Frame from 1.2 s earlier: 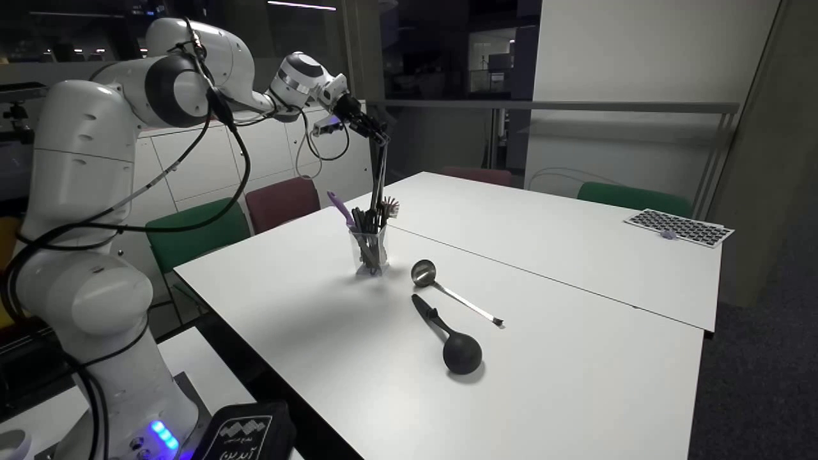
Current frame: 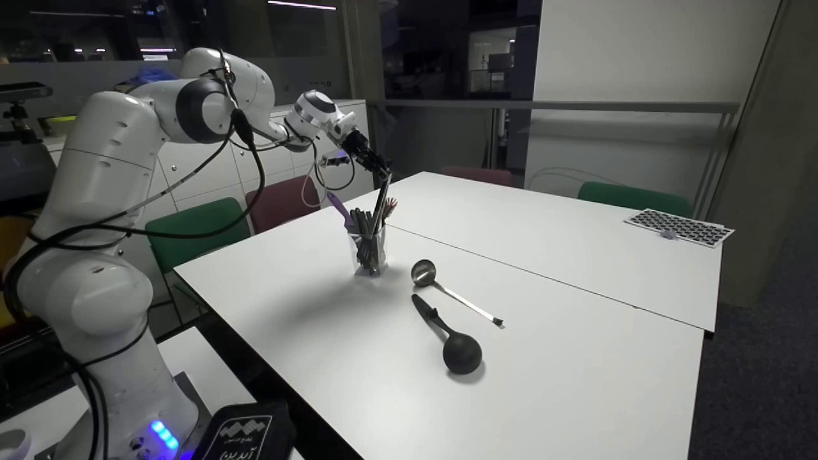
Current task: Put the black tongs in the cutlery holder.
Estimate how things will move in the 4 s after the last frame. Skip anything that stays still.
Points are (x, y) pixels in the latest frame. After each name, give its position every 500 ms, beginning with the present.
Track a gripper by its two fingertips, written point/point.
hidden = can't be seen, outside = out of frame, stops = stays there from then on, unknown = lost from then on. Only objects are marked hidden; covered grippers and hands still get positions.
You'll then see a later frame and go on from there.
gripper: (388, 178)/(392, 177) (389, 182)/(392, 181) (388, 185)/(392, 184) (379, 198)/(387, 198) (378, 189)/(387, 189) (379, 155)/(390, 153) (390, 164)/(411, 157) (379, 184)/(406, 173) (370, 185)/(396, 173)

